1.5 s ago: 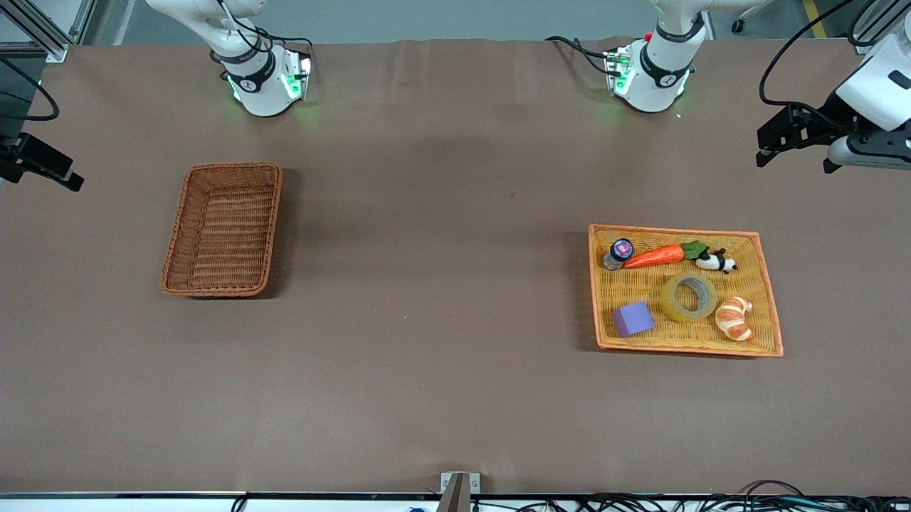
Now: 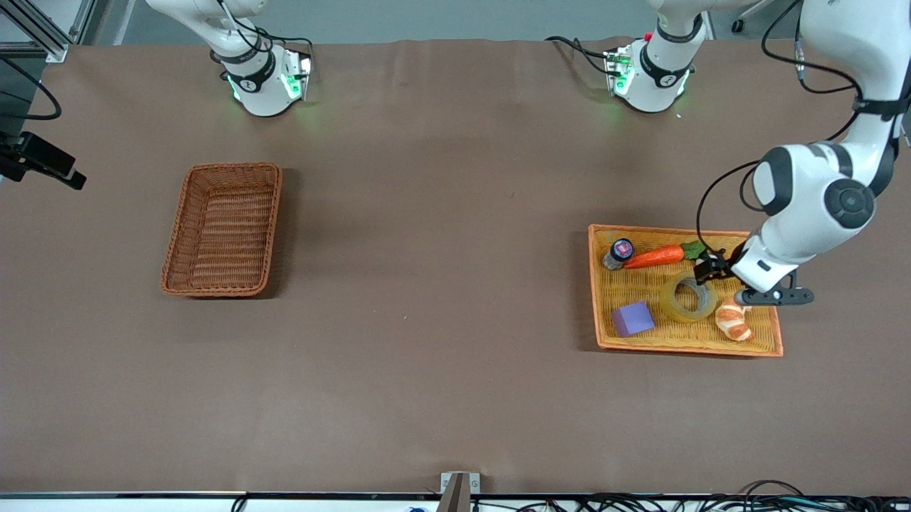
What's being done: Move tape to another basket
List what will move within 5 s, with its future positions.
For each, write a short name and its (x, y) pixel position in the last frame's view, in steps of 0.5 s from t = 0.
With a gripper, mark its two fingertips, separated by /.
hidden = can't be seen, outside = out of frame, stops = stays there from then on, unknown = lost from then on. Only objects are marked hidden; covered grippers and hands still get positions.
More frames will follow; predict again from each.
yellow tape roll: (689, 297) (689, 297) (691, 301) (646, 290) (531, 271) (463, 265) (432, 263) stops
robot's left gripper: (699, 282)/(739, 282) (696, 295)/(721, 294) (704, 299)/(712, 298) (683, 290)/(692, 290) (547, 266)/(557, 264) (448, 255)/(456, 253) (437, 261)/(454, 257) (511, 311)/(556, 301) (651, 289)/(709, 281) (736, 241)/(800, 237) (785, 187)/(849, 184)
robot's right gripper: (25, 177)/(81, 184) (25, 177)/(81, 184) (25, 177)/(81, 184) (25, 177)/(81, 184) (23, 176)/(79, 184) (23, 176)/(79, 184) (26, 177)/(82, 184) (140, 208)/(195, 204) (316, 250)/(362, 247) (391, 262)/(431, 260) (397, 260)/(433, 256)

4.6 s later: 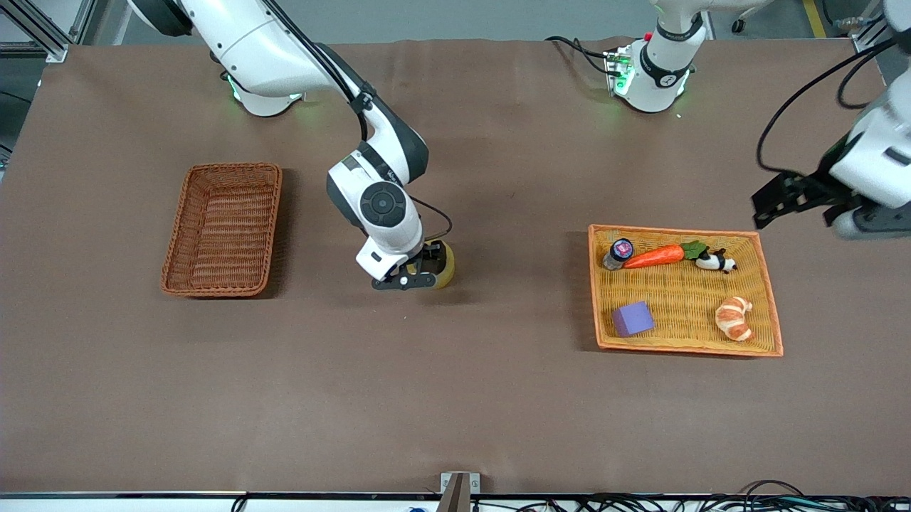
yellow tape roll: (431, 263) (431, 263) (431, 263) (411, 260) (306, 243) (214, 225) (215, 220) (233, 219) stops
robot's left gripper: (756, 225)/(821, 223) (784, 181)/(847, 178) (782, 178)/(844, 175) (782, 180)/(844, 178) (781, 180)/(843, 178) (780, 181)/(843, 178) (782, 181)/(844, 179) stops
robot's right gripper: (394, 263)/(432, 260) (397, 262)/(433, 259) (402, 268)/(429, 267) (403, 267)/(412, 268) (298, 250)/(309, 251) (183, 231)/(193, 230) (194, 222)/(203, 221) (212, 228)/(220, 226) (211, 231)/(227, 228) (154, 229)/(196, 223) (107, 219)/(159, 227)

